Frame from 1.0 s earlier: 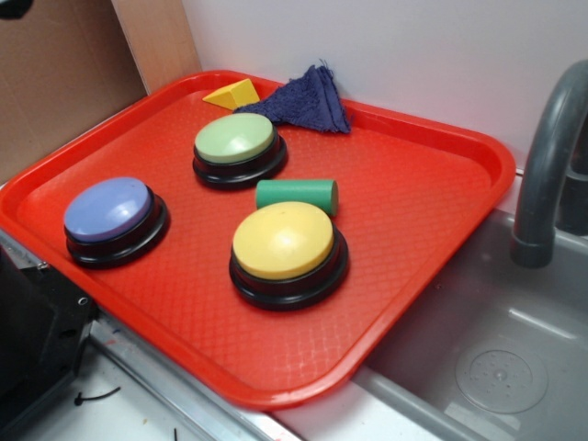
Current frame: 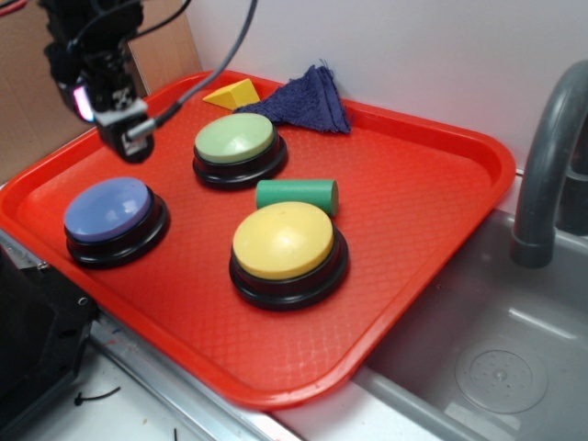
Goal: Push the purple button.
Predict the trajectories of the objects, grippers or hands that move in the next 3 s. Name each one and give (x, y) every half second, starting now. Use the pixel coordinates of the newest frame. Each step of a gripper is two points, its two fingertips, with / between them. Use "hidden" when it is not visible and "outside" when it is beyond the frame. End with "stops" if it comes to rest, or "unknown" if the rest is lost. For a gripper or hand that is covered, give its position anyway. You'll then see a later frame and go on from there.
robot's right gripper: (97, 120)/(136, 147) (106, 174)/(140, 206) (118, 182)/(150, 215) (111, 164)/(142, 201) (103, 132)/(135, 170) (97, 122)/(130, 158) (95, 88)/(131, 121)

